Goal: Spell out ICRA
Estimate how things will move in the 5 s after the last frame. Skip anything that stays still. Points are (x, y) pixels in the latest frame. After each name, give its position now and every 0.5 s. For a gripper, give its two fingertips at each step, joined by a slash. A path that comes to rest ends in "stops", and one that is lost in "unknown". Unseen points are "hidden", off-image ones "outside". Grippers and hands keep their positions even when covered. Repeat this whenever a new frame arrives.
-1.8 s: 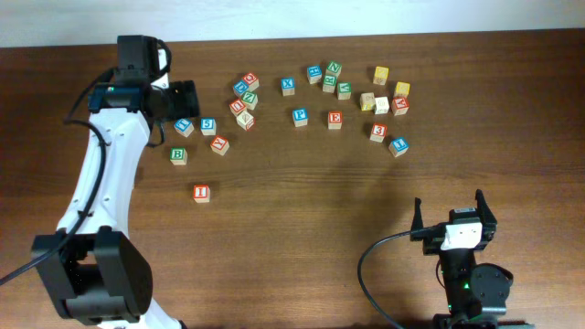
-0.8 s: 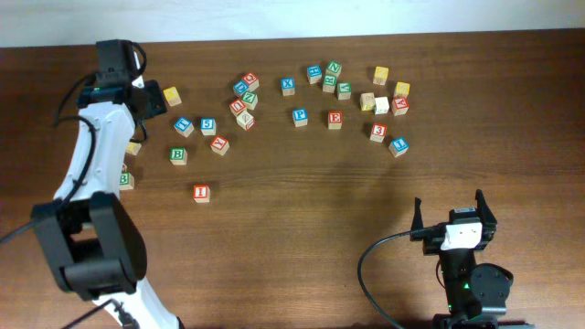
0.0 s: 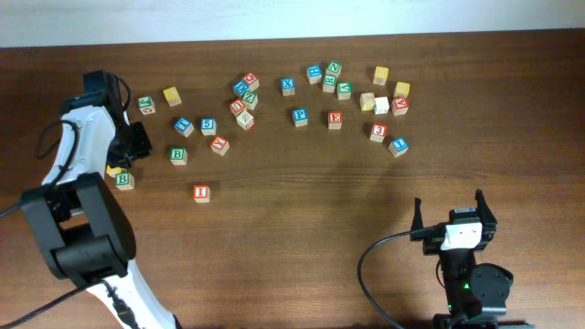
robot's left gripper: (126, 163)/(142, 157) (133, 179)/(147, 174) (115, 173)/(129, 167) (125, 170)/(136, 164) (138, 136)/(138, 136) (141, 132)/(141, 132) (138, 127)/(138, 127) (138, 129)/(138, 129) (138, 133)/(138, 133) (140, 140)/(140, 140) (141, 150)/(141, 150)

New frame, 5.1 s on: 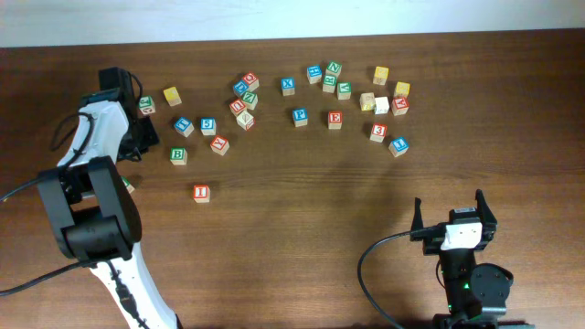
robot's left gripper: (139, 153)/(139, 153) (147, 152)/(147, 152) (139, 146)/(139, 146) (134, 155)/(134, 155) (123, 161)/(123, 161) (116, 161)/(119, 160) (108, 163)/(128, 156) (109, 154)/(124, 148) (108, 152)/(121, 145) (108, 156)/(124, 148) (118, 153)/(128, 147)

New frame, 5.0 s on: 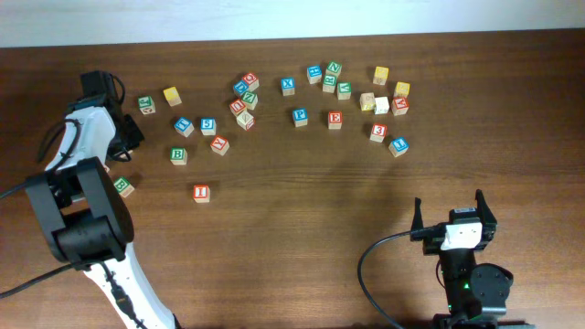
yellow letter C block: (126, 147) (129, 146) (132, 144) (123, 134) (149, 131) (214, 149) hidden hidden hidden hidden hidden
robot's left gripper: (118, 153)/(128, 147) (124, 151)/(136, 145) (124, 146)/(133, 141) (124, 147)/(131, 144) (126, 124)/(133, 121) (213, 135)/(220, 134) (244, 178)/(251, 178) (234, 196)/(240, 196) stops

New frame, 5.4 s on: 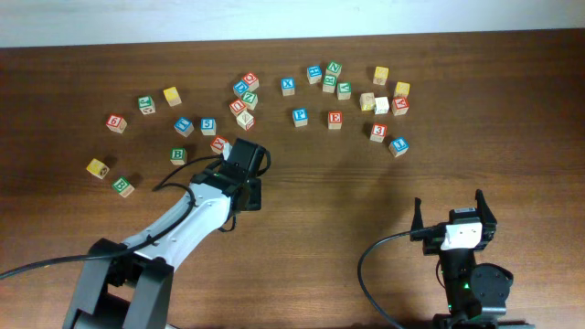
robot's left gripper: (228, 194)/(247, 194) (230, 196)/(243, 196) (226, 192)/(234, 192) (218, 194)/(242, 194) (223, 197)/(237, 197) (224, 198)/(239, 198) (227, 196)/(239, 196) (225, 194)/(233, 194) (215, 195)/(241, 194) (236, 172)/(237, 172) (254, 184)/(254, 184)

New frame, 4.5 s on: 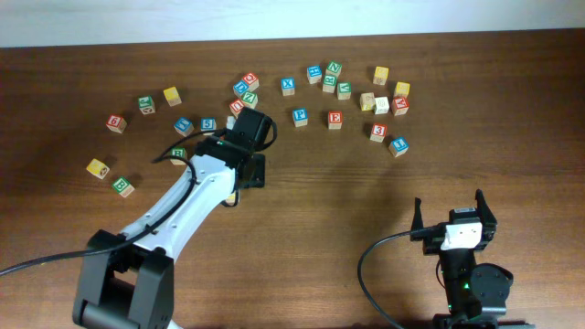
robot's left gripper: (239, 174)/(239, 174) (254, 184)/(254, 184) (253, 185)/(253, 185) (249, 196)/(249, 196) (247, 195)/(247, 195) (243, 194)/(243, 194) (233, 192)/(233, 192) (229, 192)/(229, 192) (225, 191)/(225, 191) stops

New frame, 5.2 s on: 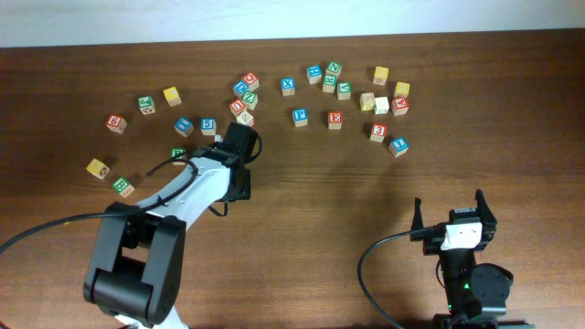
robot's left gripper: (223, 191)/(223, 191) (227, 191)/(227, 191) (237, 191)/(237, 191) (237, 191)/(237, 191) (238, 193)/(238, 193) (238, 196)/(238, 196) (238, 196)/(238, 196) (237, 197)/(237, 197) (236, 139)/(236, 139) (148, 154)/(148, 154) (112, 181)/(152, 156)

